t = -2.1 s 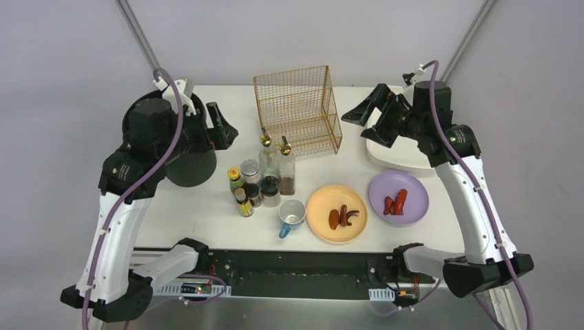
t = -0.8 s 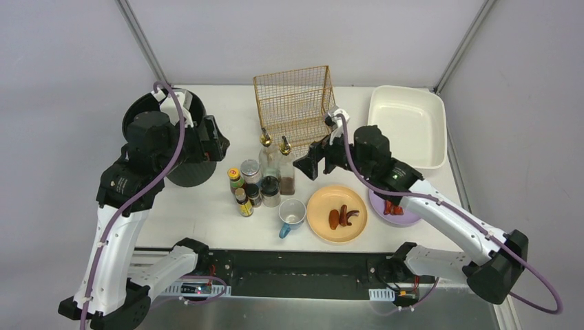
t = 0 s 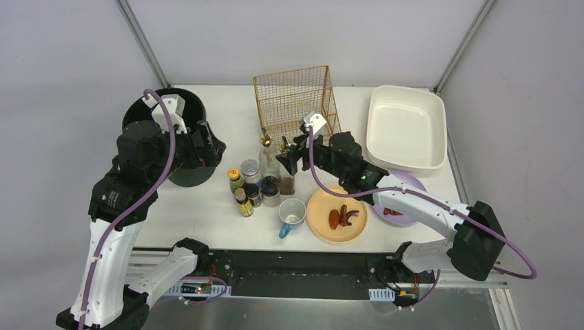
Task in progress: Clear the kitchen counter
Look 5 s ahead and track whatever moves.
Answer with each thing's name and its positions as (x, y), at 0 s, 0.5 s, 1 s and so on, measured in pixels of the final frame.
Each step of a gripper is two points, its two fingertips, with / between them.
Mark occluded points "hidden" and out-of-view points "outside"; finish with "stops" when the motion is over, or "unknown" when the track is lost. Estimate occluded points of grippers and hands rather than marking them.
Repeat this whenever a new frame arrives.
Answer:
glass bottle with brown liquid and gold spout: (287, 170) (287, 171) (289, 170) (300, 161) (307, 133) (300, 86) (285, 72) (272, 62) (271, 68) (272, 82) (272, 93)
robot's right gripper: (276, 156)/(292, 140) (277, 154)/(285, 146) (280, 151)/(286, 145) (293, 142)/(300, 137) (302, 111)/(310, 105) (296, 60)/(304, 55) (278, 41)/(285, 37) (270, 34)/(277, 30) (268, 42)/(275, 38) (269, 58)/(273, 54) (268, 71)/(272, 66)

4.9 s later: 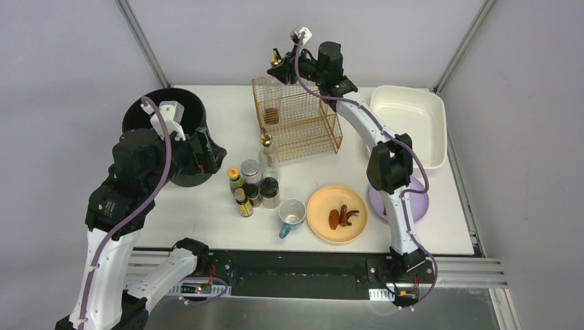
robot's right gripper: (268, 70)/(272, 66) (265, 78)/(269, 73) (255, 88)/(265, 77) (263, 89)/(278, 75) (292, 93)/(311, 85) (306, 142)/(324, 131) (292, 173)/(311, 159) (272, 160)/(293, 147) (255, 148)/(275, 135) (257, 144)/(265, 138) (262, 143)/(268, 139)

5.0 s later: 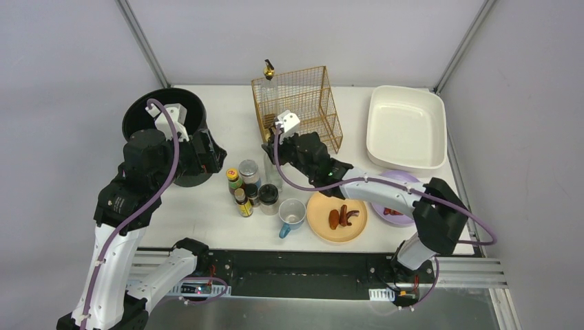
clear glass bottle with gold spout: (272, 164) (298, 152) (317, 106) (308, 76) (299, 64) (296, 54) (296, 63) (291, 82) (290, 94) stops
robot's right gripper: (263, 144)/(270, 139) (286, 132)/(294, 126) (309, 80)/(318, 75) (298, 50)/(306, 46) (292, 30)/(299, 26) (287, 29)/(293, 24) (289, 33)/(295, 29) (285, 53)/(290, 49) (286, 71)/(291, 67) (281, 75)/(287, 70) (279, 74)/(289, 63)

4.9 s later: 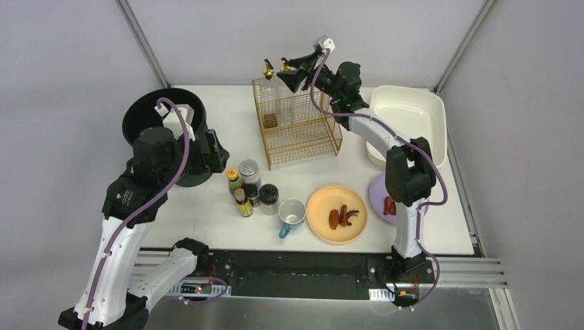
silver-lidded jar with blue label: (250, 174) (250, 174) (250, 174) (250, 174) (250, 174) (250, 174) (250, 174) (250, 174) (250, 174) (251, 174) (271, 168)
robot's left gripper: (198, 152)/(228, 152) (198, 153)/(227, 154) (199, 154)/(228, 154) (200, 156)/(229, 156) (200, 157)/(230, 156) (190, 157)/(220, 152) (179, 159)/(210, 150) stops
robot's right gripper: (278, 72)/(288, 62) (297, 84)/(311, 74) (317, 137)/(332, 127) (307, 179)/(322, 168) (280, 187)/(296, 175) (252, 178)/(269, 164) (239, 163)/(260, 153) (237, 167)/(258, 159) (239, 173)/(260, 165) (241, 172)/(257, 166) (260, 169)/(276, 163)

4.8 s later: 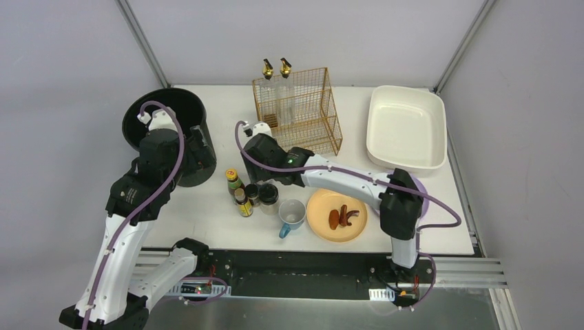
silver-lidded jar with blue label: (260, 173) (296, 156) (313, 127) (304, 108) (288, 108) (274, 124) (275, 128) (275, 129) (277, 128) (278, 126) hidden
robot's right gripper: (252, 172)/(268, 166) (284, 152)/(301, 148) (316, 116)/(333, 115) (299, 85)/(317, 85) (283, 93)/(299, 92) (269, 111)/(284, 109) (268, 117)/(283, 114) (266, 118)/(281, 115) (265, 117)/(285, 112) (260, 118)/(283, 111) (244, 162)/(262, 150)

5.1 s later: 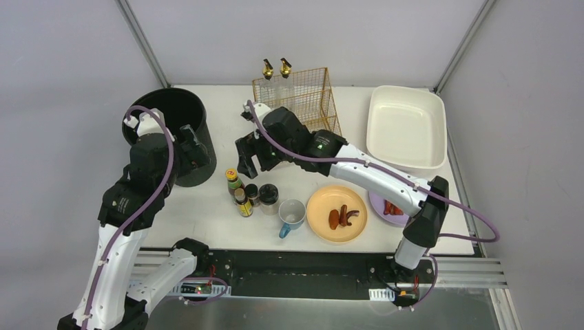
green-labelled sauce bottle with yellow cap: (235, 182) (235, 182) (235, 182) (234, 187) (237, 183) (256, 147) (276, 111) (299, 97) (303, 102) (301, 115) (298, 124)
robot's left gripper: (173, 158)/(203, 147) (165, 162)/(196, 149) (163, 164)/(194, 152) (163, 166)/(194, 153) (164, 166)/(195, 154) (164, 166)/(195, 154) (167, 164)/(198, 152) stops
robot's right gripper: (239, 169)/(257, 156) (228, 183)/(245, 169) (222, 182)/(239, 169) (226, 180)/(234, 173) (228, 176)/(235, 170) (232, 158)/(240, 152) (275, 91)/(285, 88) (303, 72)/(313, 70) (297, 80)/(306, 78) (295, 98)/(304, 96) (294, 105)/(302, 103)

